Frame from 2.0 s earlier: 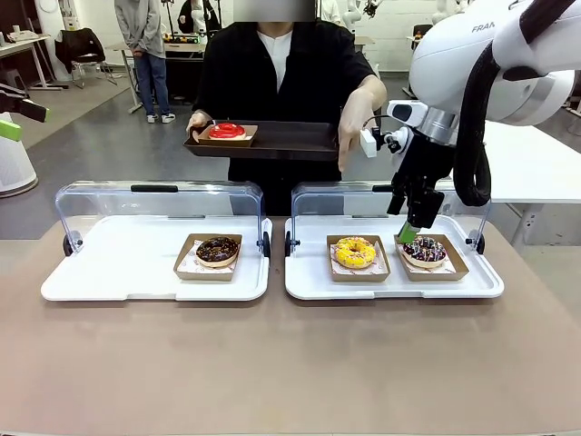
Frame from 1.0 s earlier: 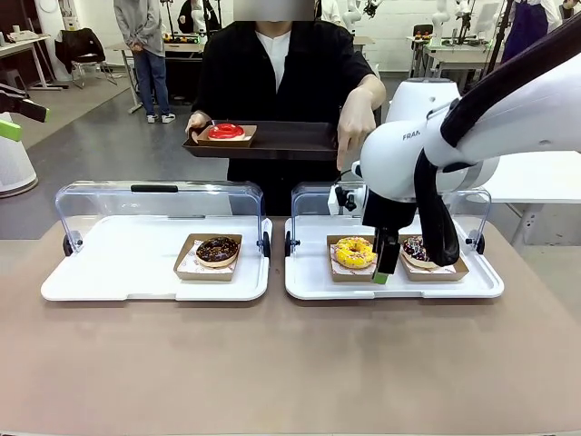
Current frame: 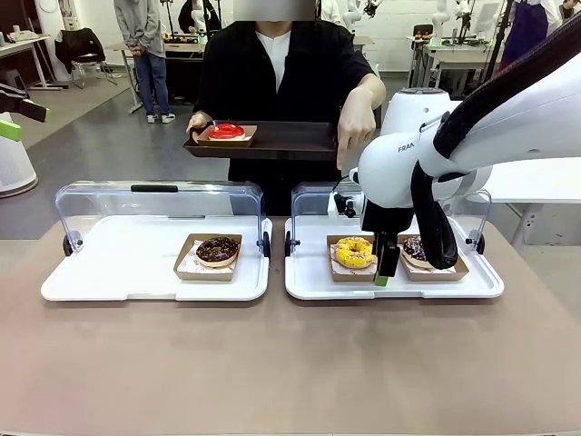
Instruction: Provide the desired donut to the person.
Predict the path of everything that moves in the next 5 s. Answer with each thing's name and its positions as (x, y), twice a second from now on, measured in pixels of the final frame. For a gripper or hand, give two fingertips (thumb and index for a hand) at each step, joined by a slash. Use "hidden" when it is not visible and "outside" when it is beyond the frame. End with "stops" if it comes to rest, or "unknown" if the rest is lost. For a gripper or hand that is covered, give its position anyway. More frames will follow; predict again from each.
yellow donut in paper box: (358, 258) (358, 258) (358, 258) (358, 258) (358, 258) (358, 258) (360, 257) (360, 260) (373, 247) (376, 213) (379, 180)
hand on the right: (348, 146)/(340, 169) (347, 146)/(340, 169) (347, 146)/(340, 170) (347, 146)/(340, 170) (347, 147)/(340, 172) (348, 148)/(340, 173) (349, 148)/(341, 172) (350, 148)/(342, 172) (348, 144)/(344, 164) (347, 142)/(348, 157) (346, 140)/(352, 149)
robot's right gripper: (377, 257)/(379, 285) (377, 255)/(379, 283) (376, 257)/(379, 286) (377, 260)/(380, 288) (378, 277)/(379, 282) (378, 275)/(379, 284) (378, 278)/(378, 279) (380, 272)/(380, 273) (398, 258)/(399, 258) (420, 205)/(420, 206) (411, 160)/(412, 160)

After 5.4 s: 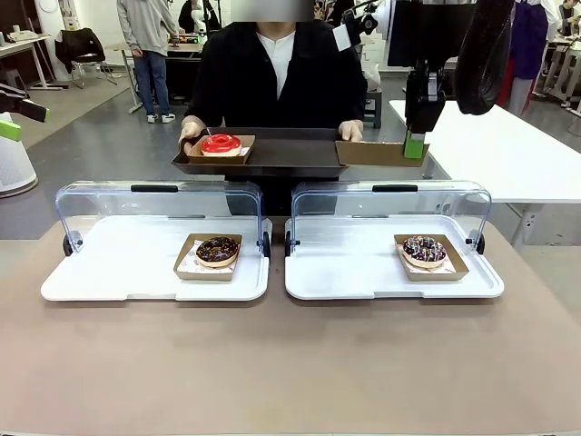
yellow donut in paper box: (381, 153) (376, 145) (371, 138) (357, 136) (331, 141) (311, 150) (318, 173) (316, 181) (316, 181) (315, 179) (314, 176)
red donut in paper box: (221, 149) (223, 161) (224, 172) (225, 179) (225, 179) (225, 179) stops
dark serving tray: (267, 152) (270, 162) (273, 172) stops
hand on the left: (180, 143)/(188, 153) (177, 151)/(187, 163) (174, 159)/(185, 173) (172, 165)/(184, 179) stops
hand on the right: (345, 138)/(355, 143) (354, 147)/(360, 157) (364, 156)/(365, 172) (370, 161)/(368, 181) (372, 161)/(368, 181) (373, 161)/(368, 182) (374, 161)/(368, 182) (373, 161)/(368, 182) (373, 161)/(368, 182) (372, 158)/(367, 179) (370, 155)/(365, 176)
robot's right gripper: (412, 156)/(412, 156) (412, 156)/(412, 156) (412, 155)/(412, 155) (368, 114)/(368, 115) (329, 114)/(329, 114) (341, 151)/(341, 151) (348, 178)/(348, 178) (337, 172)/(343, 188) (333, 163)/(343, 188) stops

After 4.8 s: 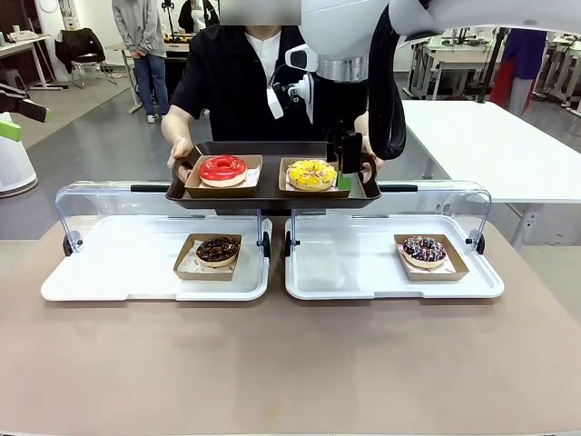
yellow donut in paper box: (314, 177) (314, 175) (316, 174) (316, 176) (318, 175) (329, 161) (360, 136) (415, 124) (452, 120) (482, 135) (496, 141)
red donut in paper box: (223, 175) (223, 174) (224, 174) (224, 175) (226, 174) (242, 161) (288, 140) (370, 136) (442, 136) (493, 153) (513, 159)
dark serving tray: (273, 175) (273, 174) (274, 173) (274, 174) (276, 174) (289, 162) (325, 142) (386, 133) (435, 132) (478, 147) (493, 152)
hand on the left: (169, 164)/(183, 177) (168, 163)/(183, 176) (169, 163)/(184, 176) (168, 164)/(183, 177) (169, 164)/(184, 177) (189, 157)/(199, 168) (241, 144)/(244, 153) (330, 133)/(338, 150) (420, 141)/(418, 153) (490, 166)/(482, 176) (514, 170)/(515, 182)
hand on the right: (371, 156)/(366, 177) (370, 154)/(365, 175) (371, 154)/(367, 174) (372, 153)/(367, 176) (373, 152)/(368, 176) (378, 143)/(373, 161) (394, 122)/(390, 132) (417, 109)/(413, 116) (432, 108)/(425, 114) (451, 123)/(442, 129) (464, 130)/(454, 134)
robot's right gripper: (334, 163)/(344, 188) (334, 162)/(344, 187) (334, 162)/(344, 187) (339, 151)/(350, 177) (424, 79)/(435, 103) (457, 112)/(471, 137) (457, 111)/(471, 136) (528, 80)/(546, 88) (540, 101)/(562, 107) (546, 110)/(574, 119) (546, 110)/(574, 119)

